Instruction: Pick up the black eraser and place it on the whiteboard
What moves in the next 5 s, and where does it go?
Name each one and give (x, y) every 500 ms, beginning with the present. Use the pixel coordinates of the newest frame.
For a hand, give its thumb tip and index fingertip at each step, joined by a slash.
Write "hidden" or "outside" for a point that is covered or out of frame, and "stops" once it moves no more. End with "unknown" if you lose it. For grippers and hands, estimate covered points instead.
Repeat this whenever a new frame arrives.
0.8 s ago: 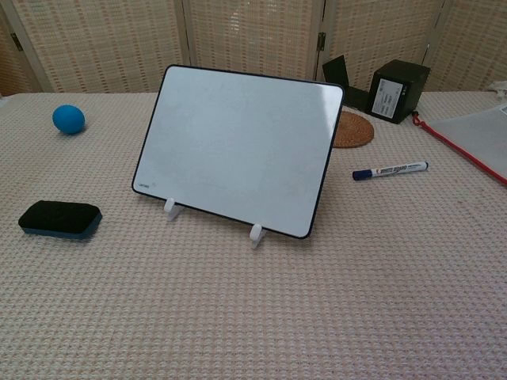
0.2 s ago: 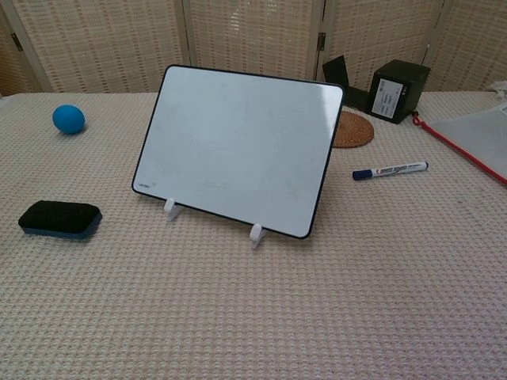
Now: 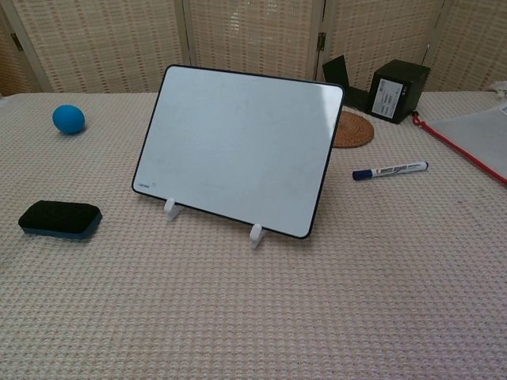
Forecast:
black eraser with blue base: (60, 219) (60, 219) (60, 219) (60, 219) (60, 219) (59, 222) (60, 198) (104, 161) (167, 148) (213, 140) (227, 141)
silver five-fingered robot hand: outside (0, 209)/(39, 161) (30, 217)/(75, 176) (41, 223)/(82, 190) (40, 228)/(78, 196) (39, 231)/(67, 207) (44, 208)/(67, 182) (87, 177)/(107, 140) (152, 164)/(168, 127) (200, 155)/(212, 119) (215, 156)/(226, 122)

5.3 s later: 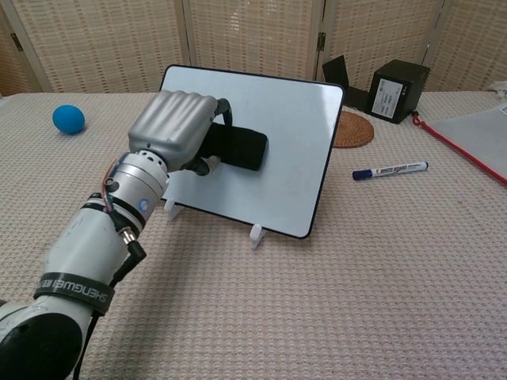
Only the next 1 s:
silver five-fingered robot hand: (218, 160)/(229, 127) (215, 162)/(228, 117) (153, 160)/(168, 92)

